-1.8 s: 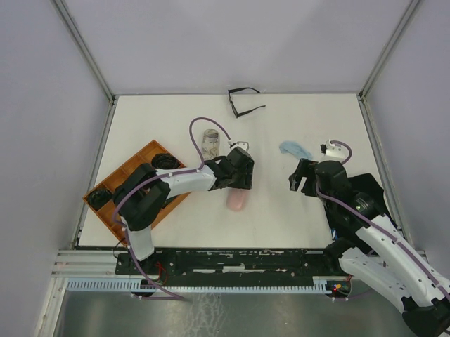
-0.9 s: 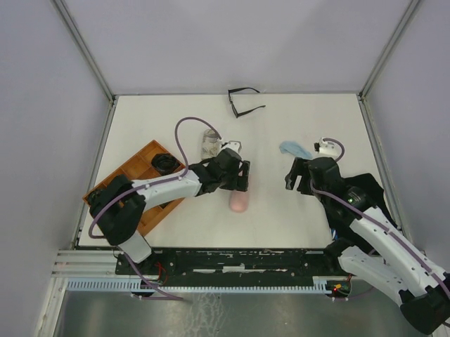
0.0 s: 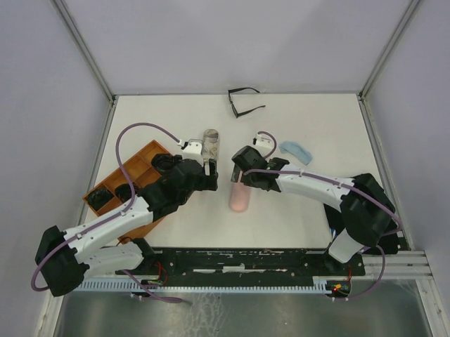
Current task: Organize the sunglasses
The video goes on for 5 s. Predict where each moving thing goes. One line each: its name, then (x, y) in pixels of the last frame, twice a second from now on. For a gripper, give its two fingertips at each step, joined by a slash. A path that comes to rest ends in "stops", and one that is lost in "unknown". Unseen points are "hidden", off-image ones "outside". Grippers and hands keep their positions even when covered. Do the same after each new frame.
pink glasses case: (240, 191) (240, 191) (240, 191) (242, 192) (254, 175) (259, 161) (253, 161) (248, 168) stops
robot's left gripper: (194, 171)/(216, 174) (188, 171)/(210, 173) (187, 171)/(209, 173) (188, 171)/(210, 172) (193, 168)/(214, 171) (213, 161)/(231, 169) (222, 157)/(232, 179) (233, 161)/(237, 189) (240, 158)/(243, 185) (245, 160)/(246, 181) (247, 158)/(248, 181)
robot's right gripper: (237, 177)/(257, 181) (232, 185)/(253, 188) (233, 187)/(251, 190) (235, 188)/(249, 190) (247, 171)/(262, 172) (256, 159)/(268, 155) (251, 169)/(254, 153) (252, 178)/(249, 158) stops

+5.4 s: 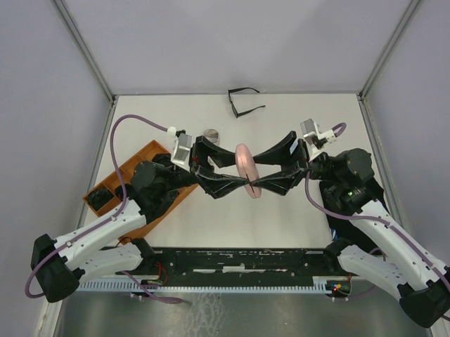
pink glasses case: (248, 171) (248, 158) (252, 150) (264, 150) (271, 159) (263, 166) (256, 172) (258, 178) stops
robot's left gripper: (248, 160)/(249, 180) (242, 148)/(249, 162) (234, 144)/(251, 153) (218, 141)/(238, 150) (197, 147)/(219, 152) (190, 147)/(213, 151) (193, 148)/(215, 153) (196, 149)/(219, 155) (195, 150)/(218, 156) (200, 154)/(223, 159) (205, 157)/(227, 163)
robot's right gripper: (252, 179)/(250, 160) (252, 164)/(258, 148) (255, 155)/(266, 146) (263, 152)/(277, 145) (262, 162)/(275, 152) (263, 171)/(271, 159) (261, 174)/(269, 162) (256, 185)/(267, 168) (242, 191)/(256, 174) (265, 174)/(278, 167) (272, 178)/(290, 175)

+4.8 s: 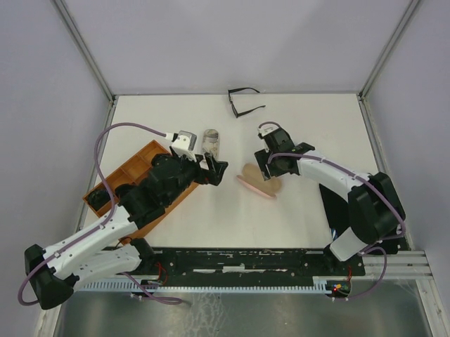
pink glasses case: (259, 181) (259, 181) (259, 181) (257, 179) (251, 173) (248, 167) (247, 161) stops
light blue cleaning cloth: hidden (296, 151) (296, 151) (296, 151) (296, 151) hidden hidden (295, 152) (296, 152) (296, 154) (283, 173)
robot's left gripper: (204, 156)/(226, 162) (205, 159)/(227, 164) (207, 141)/(229, 136) (202, 130)/(224, 122) (193, 127)/(214, 119) (193, 125)/(214, 118) (192, 124)/(214, 118) (195, 120)/(217, 114) (193, 130)/(216, 128) (197, 142)/(221, 142) (199, 149)/(223, 149)
robot's right gripper: (266, 175)/(282, 169) (277, 187)/(291, 189) (278, 184)/(286, 187) (282, 184)/(282, 184) (275, 175)/(275, 175) (267, 156)/(267, 156) (261, 150)/(270, 148) (289, 139)/(300, 141) (291, 153)/(304, 152) (297, 156)/(303, 156) (298, 166)/(298, 166)

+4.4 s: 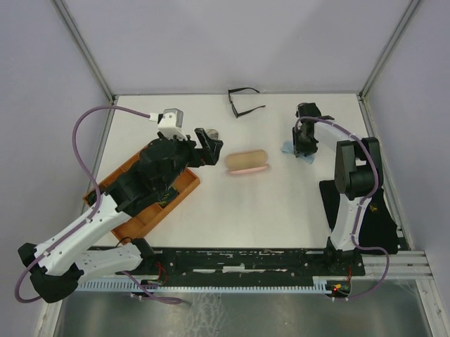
light blue cleaning cloth: (298, 152) (284, 171) (270, 190) (262, 201) (254, 210) (247, 219) (247, 220) (247, 219) (250, 215) (252, 210) (252, 210)
robot's left gripper: (196, 142)/(221, 141) (199, 147)/(223, 147) (196, 160)/(220, 160) (185, 171)/(208, 169) (195, 186)/(216, 186) (203, 193)/(222, 194) (203, 193)/(221, 193) (202, 192)/(221, 193) (206, 194)/(224, 195) (220, 190)/(234, 192) (228, 196)/(239, 198)
robot's right gripper: (297, 156)/(305, 155) (299, 163)/(299, 163) (276, 195)/(276, 195) (249, 222)/(251, 220) (257, 207)/(266, 202) (258, 212)/(264, 209) (256, 212)/(261, 209) (257, 210)/(257, 210) (265, 201)/(265, 201) stops

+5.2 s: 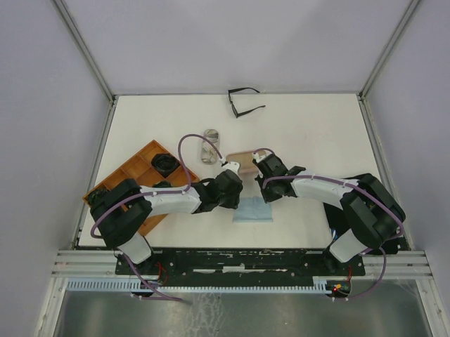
light blue cleaning cloth: (252, 210) (252, 210) (252, 210) (252, 209) (253, 204) (253, 199) (254, 196) (252, 204) (251, 212) stops
robot's left gripper: (229, 198)/(238, 201) (231, 199)/(238, 201) (235, 201)/(238, 202) (239, 201)/(239, 201) (238, 199)/(238, 199) (238, 189)/(238, 189) (238, 184)/(238, 184) (241, 180)/(241, 180) (239, 194)/(239, 194) (232, 208)/(232, 208) (234, 198)/(234, 198)
robot's right gripper: (266, 199)/(266, 199) (266, 199)/(266, 199) (266, 200)/(266, 200) (266, 201)/(266, 201) (265, 194)/(265, 194) (268, 190)/(268, 190) (268, 185)/(268, 185) (264, 181)/(264, 181) (261, 200)/(261, 200) (266, 208)/(266, 208) (263, 203)/(263, 203)

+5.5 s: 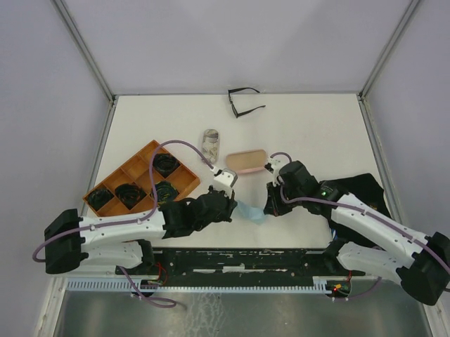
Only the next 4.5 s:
light blue cleaning cloth: (251, 212) (249, 204) (247, 197) (247, 198) (246, 200) (246, 202) (245, 204) stops
robot's left gripper: (236, 202)/(236, 202) (233, 185)/(233, 185) (233, 182)/(233, 182) (233, 181)/(233, 181) (233, 188)/(233, 188) (231, 191)/(231, 191) (230, 194)/(230, 194) (225, 196)/(229, 199) (222, 190)/(228, 193) (219, 192)/(226, 195)
robot's right gripper: (264, 211)/(264, 211) (265, 192)/(265, 192) (262, 183)/(262, 183) (264, 186)/(264, 186) (260, 189)/(260, 189) (259, 197)/(259, 197) (259, 203)/(259, 203) (259, 208)/(259, 208) (257, 214)/(257, 214) (254, 215)/(256, 213)

